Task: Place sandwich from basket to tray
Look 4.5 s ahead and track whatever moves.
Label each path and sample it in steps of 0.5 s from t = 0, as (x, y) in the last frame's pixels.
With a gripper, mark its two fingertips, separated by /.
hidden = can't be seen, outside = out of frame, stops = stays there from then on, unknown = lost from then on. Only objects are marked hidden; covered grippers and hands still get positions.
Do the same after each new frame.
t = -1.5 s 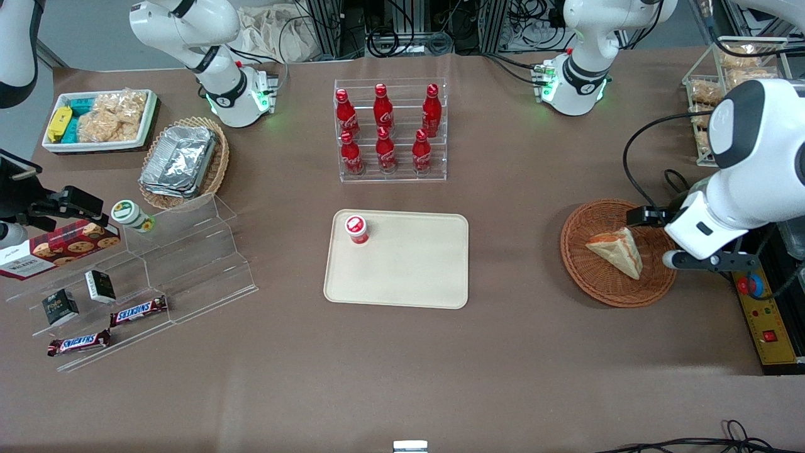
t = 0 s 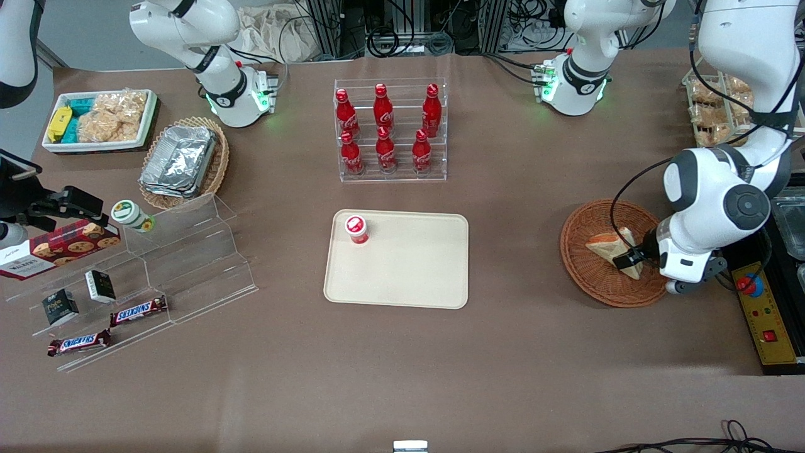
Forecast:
triangular sandwich: (618, 252) (618, 252) (618, 252) (637, 249) (564, 255) hidden hidden hidden (444, 273) (444, 273)
gripper: (622, 267)/(650, 249) (613, 264)/(637, 245) (619, 258)/(629, 251) (637, 251)/(644, 249) (555, 244)/(565, 245) (471, 263)/(478, 264) (444, 270)/(451, 272) (441, 263)/(470, 270) (493, 244)/(534, 250) (564, 211)/(610, 215)

